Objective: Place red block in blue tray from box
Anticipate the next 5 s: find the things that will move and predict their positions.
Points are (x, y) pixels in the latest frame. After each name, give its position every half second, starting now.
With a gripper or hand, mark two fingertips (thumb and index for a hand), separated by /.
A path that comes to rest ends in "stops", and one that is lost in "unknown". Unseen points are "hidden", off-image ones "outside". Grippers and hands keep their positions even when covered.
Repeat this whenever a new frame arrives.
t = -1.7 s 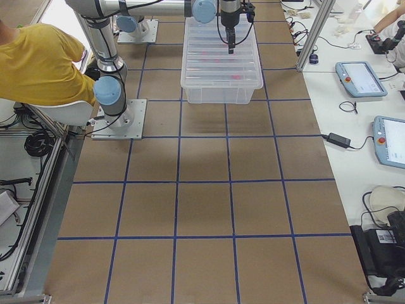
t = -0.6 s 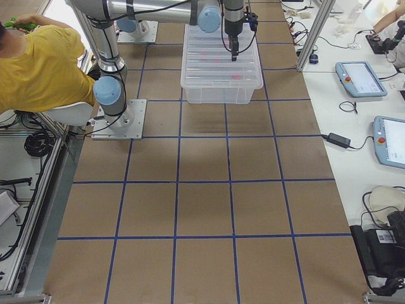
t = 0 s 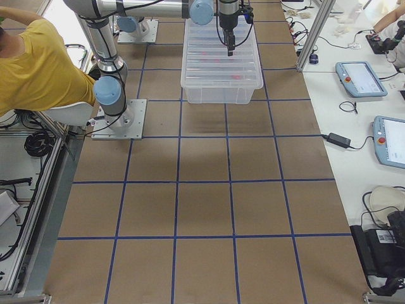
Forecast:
clear plastic box lid: (221, 49) (221, 49) (221, 49) (221, 49) (221, 49) (221, 49) (221, 49) (221, 52) (221, 55) (222, 59) (222, 60)
human hand on the left: outside outside outside (12, 21)/(15, 26) (20, 19)/(23, 23) (28, 16)/(31, 20) (28, 16)/(32, 20) (30, 16)/(33, 20) (31, 16)/(34, 20) stops
robot's left gripper: outside outside outside outside outside outside outside outside outside outside outside/(205, 4)
robot's right gripper: (227, 44)/(230, 55) (223, 44)/(226, 56) (224, 43)/(227, 54) (225, 50)/(229, 62) (227, 71)/(230, 85) (225, 82)/(226, 96) (225, 84)/(226, 98) (225, 86)/(226, 101) (226, 94)/(226, 109) (226, 98)/(228, 113) (227, 102)/(229, 116)

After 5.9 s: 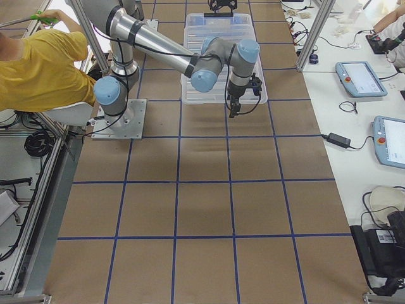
clear plastic box lid: (223, 61) (223, 62) (223, 63) (223, 64) (223, 64) (223, 65) (223, 68) stops
human hand on the left: (35, 15)/(39, 20) (37, 11)/(40, 16) (39, 7)/(42, 12) outside outside outside (0, 20)/(3, 25) outside outside outside outside
robot's left gripper: (230, 14)/(215, 15) (232, 18)/(217, 19) (232, 22)/(218, 23) (234, 27)/(220, 27) (235, 28)/(222, 28) (235, 31)/(221, 31) (234, 35)/(220, 34) (233, 38)/(220, 37) (231, 40)/(218, 40) (229, 41)/(219, 41) (228, 40)/(224, 40)
robot's right gripper: (229, 102)/(231, 117) (232, 102)/(235, 117) (232, 103)/(236, 118) (235, 100)/(239, 114) (232, 101)/(236, 116) (231, 108)/(235, 123) stops

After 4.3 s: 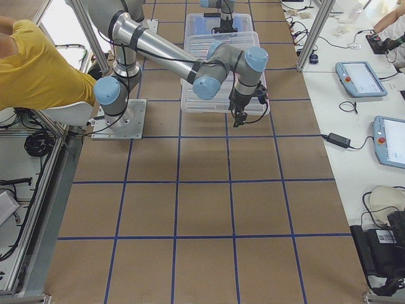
human hand on the left: outside outside outside outside outside (25, 14)/(28, 19) (40, 12)/(44, 17) (56, 11)/(60, 16) outside outside outside
robot's left gripper: (230, 41)/(218, 41) (227, 41)/(223, 41) (229, 38)/(225, 38) (229, 29)/(224, 29) (229, 15)/(224, 16) (224, 5)/(221, 7) outside outside (221, 12)/(221, 14) (219, 20)/(219, 22) (221, 15)/(221, 20)
robot's right gripper: (231, 111)/(235, 126) (231, 109)/(236, 125) (231, 108)/(236, 124) (232, 103)/(237, 119) (232, 95)/(237, 110) (232, 92)/(237, 107) (230, 87)/(235, 102) (226, 63)/(230, 77) (218, 48)/(222, 61) (214, 43)/(219, 55) (216, 45)/(220, 57)

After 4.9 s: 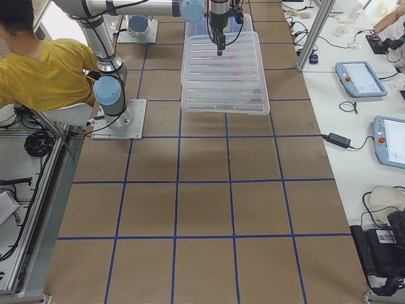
clear plastic box lid: (223, 70) (223, 70) (224, 70) (224, 70) (224, 70) (226, 65) (228, 59) (227, 52) (225, 50) (223, 49) (222, 48)
robot's left gripper: (220, 17)/(220, 22) outside/(221, 6) outside outside stops
robot's right gripper: (215, 43)/(220, 55) (221, 66)/(225, 79) (219, 98)/(224, 112) (215, 115)/(220, 130) (215, 117)/(218, 133) (217, 109)/(219, 125) (214, 101)/(217, 117) (215, 94)/(217, 110) (214, 88)/(217, 103) (218, 86)/(222, 101) (229, 74)/(234, 89)

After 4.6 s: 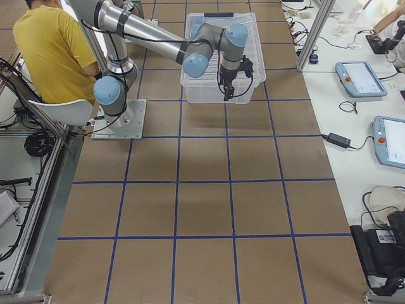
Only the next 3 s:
robot's right gripper: (222, 85)/(226, 100) (228, 67)/(233, 82) (217, 44)/(221, 57) (215, 42)/(218, 55) (218, 45)/(221, 58) stops

